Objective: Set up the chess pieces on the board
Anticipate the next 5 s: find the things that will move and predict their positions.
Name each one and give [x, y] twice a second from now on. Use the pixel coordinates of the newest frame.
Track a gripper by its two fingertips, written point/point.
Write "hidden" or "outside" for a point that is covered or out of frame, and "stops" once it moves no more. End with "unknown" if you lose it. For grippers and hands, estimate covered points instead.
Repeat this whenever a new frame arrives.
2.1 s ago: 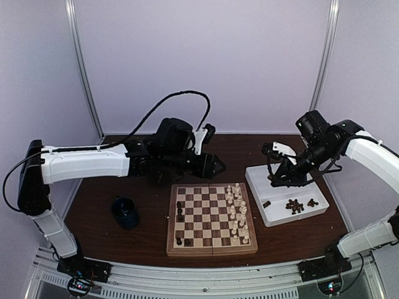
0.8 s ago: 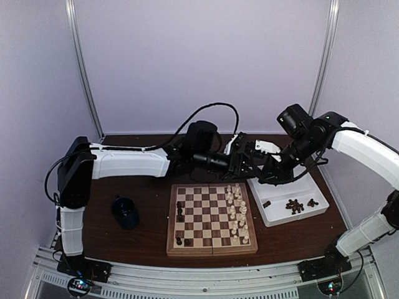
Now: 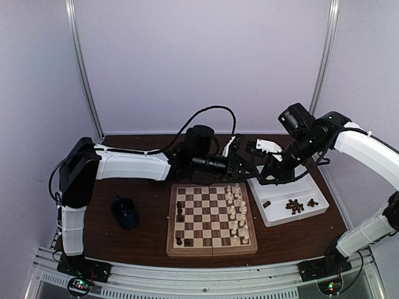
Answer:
dark chess rook: [259, 176] [251, 163] [253, 151] [254, 146] [250, 147] [242, 148] [234, 149] [203, 167] [185, 178] [181, 182] [181, 185]
robot's left gripper: [255, 175]/[257, 174] [248, 161]/[250, 159] [249, 146]/[249, 144] [248, 142]/[249, 140] [248, 144]/[249, 142] [249, 143]/[249, 141] [216, 149]/[222, 147] [155, 176]/[165, 175] [135, 177]/[146, 176] [133, 181]/[144, 180] [132, 183]/[143, 182]
robot's right gripper: [261, 183]/[262, 176] [270, 156]/[271, 155] [259, 148]/[258, 153] [257, 144]/[255, 149] [255, 143]/[253, 148] [254, 144]/[253, 146] [241, 147]/[241, 146] [206, 165]/[207, 163] [189, 177]/[190, 174] [184, 185]/[185, 183] [184, 188]/[185, 186]

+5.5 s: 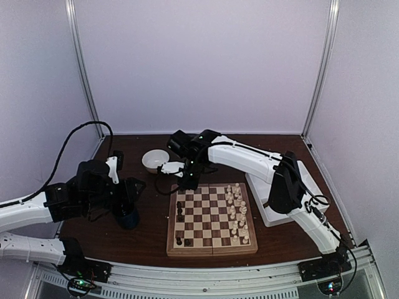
dark chess knight: [267, 204] [267, 204] [267, 204] [267, 204] [267, 204] [267, 204] [267, 204] [267, 206] [272, 189] [261, 172] [248, 168]
robot's left gripper: [133, 185]/[145, 184] [134, 185]/[145, 184] [134, 186]/[146, 185] [140, 179]/[154, 180] [164, 174]/[176, 177] [167, 172]/[177, 174] [166, 173]/[176, 175] [167, 174]/[177, 175] [177, 176]/[187, 178] [225, 170]/[233, 168] [246, 171]/[252, 168]
robot's right gripper: [186, 188]/[186, 185] [185, 191]/[187, 186] [185, 191]/[186, 185] [222, 162]/[225, 155] [280, 198]/[281, 193] [271, 204]/[270, 200] [270, 206]/[268, 201] [270, 210]/[269, 205] [277, 202]/[277, 198] [264, 177]/[265, 173] [253, 177]/[254, 173]

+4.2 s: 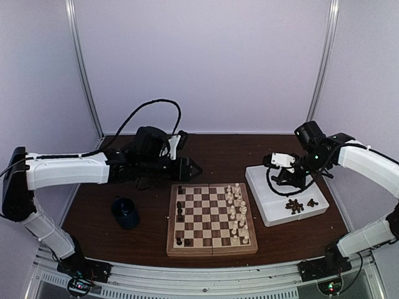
dark chess knight: [274, 179] [256, 170] [247, 168] [246, 168] [230, 171] [192, 180] [182, 195] stops
robot's left gripper: [192, 171]/[202, 171] [237, 171]/[245, 168] [247, 173]/[252, 170] [248, 171]/[251, 170] [248, 171]/[249, 170] [199, 167]/[200, 168] [183, 190]/[185, 191] [181, 193]/[182, 194] [181, 192]/[183, 192] stops
robot's right gripper: [278, 184]/[278, 180] [257, 177]/[257, 173] [252, 179]/[252, 175] [250, 179]/[251, 175] [249, 180]/[251, 173] [268, 195]/[271, 187] stops

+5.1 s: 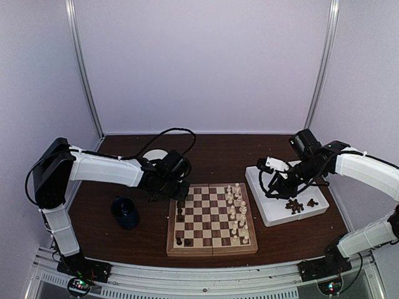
robot's left gripper: [179, 191]/[185, 193] [169, 180]/[178, 182] [180, 175]/[188, 178] [185, 177]/[193, 180] [188, 179]/[196, 182] [212, 175]/[220, 178] [231, 173]/[238, 176] [228, 173]/[236, 176] [227, 174]/[234, 177] stops
robot's right gripper: [267, 196]/[269, 187] [283, 189]/[286, 183] [307, 197]/[310, 193] [313, 207]/[317, 202] [314, 209]/[315, 206] [308, 189]/[309, 187] [301, 186]/[302, 184] [305, 200]/[307, 197] [299, 207]/[301, 203] stops

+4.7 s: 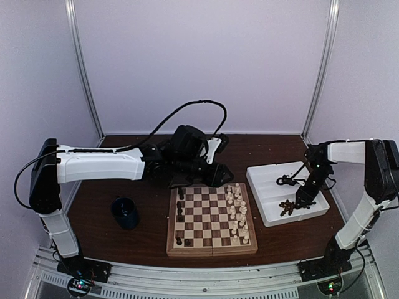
dark chess pawn: [289, 203] [289, 203] [288, 203] [290, 203] [290, 202] [290, 191] [285, 182] [284, 184] [285, 185] [283, 186] [277, 185]
dark chess pawn: [284, 212] [284, 212] [284, 212] [289, 212] [288, 209] [286, 199] [282, 193] stops
dark chess pawn: [290, 211] [290, 211] [290, 211] [294, 211] [294, 211] [291, 196] [287, 189] [285, 190] [286, 191] stops
robot's left gripper: [225, 175]/[233, 178] [225, 174]/[233, 178] [225, 175]/[232, 178] [224, 175]/[232, 178] [223, 176]/[231, 180] [236, 177]/[243, 180] [269, 178]/[275, 177] [283, 184]/[288, 182] [282, 186]/[287, 184] [285, 183]/[287, 182] [278, 183]/[279, 182]
robot's right gripper: [296, 208]/[300, 204] [300, 208]/[303, 203] [290, 209]/[294, 202] [294, 212]/[300, 203] [297, 208]/[299, 206] [295, 197]/[297, 195] [292, 191]/[293, 188] [290, 191]/[291, 188] [290, 193]/[291, 190] stops

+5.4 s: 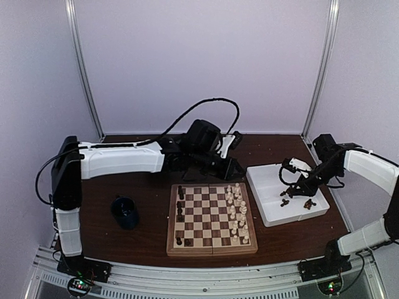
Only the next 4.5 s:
dark chess pawn: [241, 176] [201, 192] [193, 190] [191, 189] [191, 189] [191, 189] [191, 189] [191, 189] hidden hidden
dark chess pawn: [283, 194] [283, 194] [283, 194] [283, 194] [283, 195] [283, 195] [283, 195] [284, 181] [284, 169] [283, 168]
dark chess pawn: [289, 194] [290, 194] [290, 194] [290, 194] [290, 195] [290, 195] [290, 195] [291, 183] [290, 174] [290, 174]
robot's left gripper: [242, 174]/[244, 175] [204, 185]/[205, 186] [194, 186]/[195, 187] [192, 188]/[194, 189] [192, 186]/[193, 187] [191, 187]/[193, 189] [188, 186]/[194, 190] [231, 151]/[239, 156] [264, 164]/[272, 166] [276, 165]/[281, 164]
robot's right gripper: [292, 193]/[293, 191] [292, 193]/[293, 191] [292, 193]/[293, 191] [292, 193]/[293, 191] [292, 194]/[293, 192] [292, 194]/[293, 192] [292, 194]/[293, 192] [293, 187]/[295, 185] [292, 171]/[293, 170] [292, 170]/[293, 169]

